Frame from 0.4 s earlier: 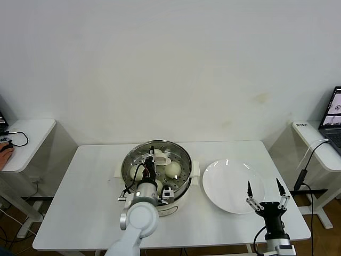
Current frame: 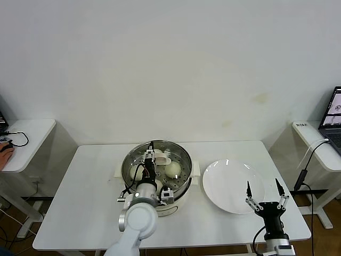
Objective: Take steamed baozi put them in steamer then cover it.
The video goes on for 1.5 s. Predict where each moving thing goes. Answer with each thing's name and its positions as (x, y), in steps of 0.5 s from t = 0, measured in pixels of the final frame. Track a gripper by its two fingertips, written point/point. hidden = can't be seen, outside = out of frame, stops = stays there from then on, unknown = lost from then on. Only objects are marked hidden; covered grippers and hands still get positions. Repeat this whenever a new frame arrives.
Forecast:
robot's left gripper: (152, 143)/(154, 152) (147, 143)/(152, 159) (128, 147)/(144, 163) (81, 172)/(109, 177)
robot's right gripper: (275, 179)/(249, 181) (275, 180)/(249, 182) (275, 181)/(249, 184) (263, 190)/(239, 193)

